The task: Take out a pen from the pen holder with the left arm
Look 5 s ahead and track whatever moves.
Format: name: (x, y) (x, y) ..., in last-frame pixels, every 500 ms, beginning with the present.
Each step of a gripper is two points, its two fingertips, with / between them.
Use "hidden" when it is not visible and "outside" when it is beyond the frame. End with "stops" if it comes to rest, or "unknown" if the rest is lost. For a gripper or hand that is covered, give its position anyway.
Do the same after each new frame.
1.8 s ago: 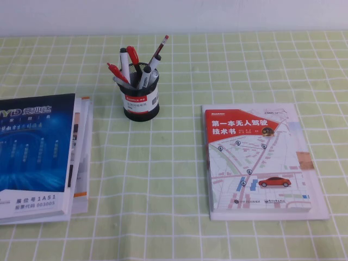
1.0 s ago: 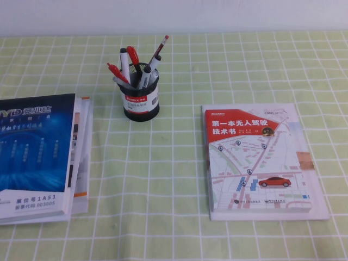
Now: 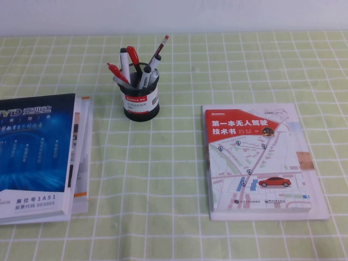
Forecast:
robot's left gripper: outside outside outside (64, 126)/(64, 126) (83, 127)/(83, 127) (86, 108)/(97, 108) (106, 89)/(121, 87) (112, 80)/(126, 76) (113, 80)/(127, 76) (117, 81)/(125, 78) (120, 77)/(123, 76)

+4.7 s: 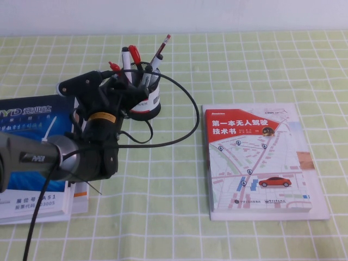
silver pen: hidden hidden hidden (123, 60) (130, 112) (143, 139) (161, 150) (176, 160) (180, 165) stops
robot's left gripper: (118, 80)/(123, 78) (120, 75)/(122, 74) (119, 57)/(122, 56) (106, 17)/(110, 17) (121, 60)/(125, 61) (132, 126)/(135, 127) (164, 119)/(167, 120) (181, 128)/(184, 128) (187, 137)/(190, 137) (187, 138)/(189, 138) (179, 133)/(195, 135)

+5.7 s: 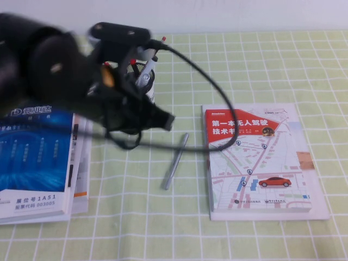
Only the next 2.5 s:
robot's left gripper: (146, 121)/(146, 121) (95, 162)/(95, 162) (83, 164)/(83, 164) outside outside outside

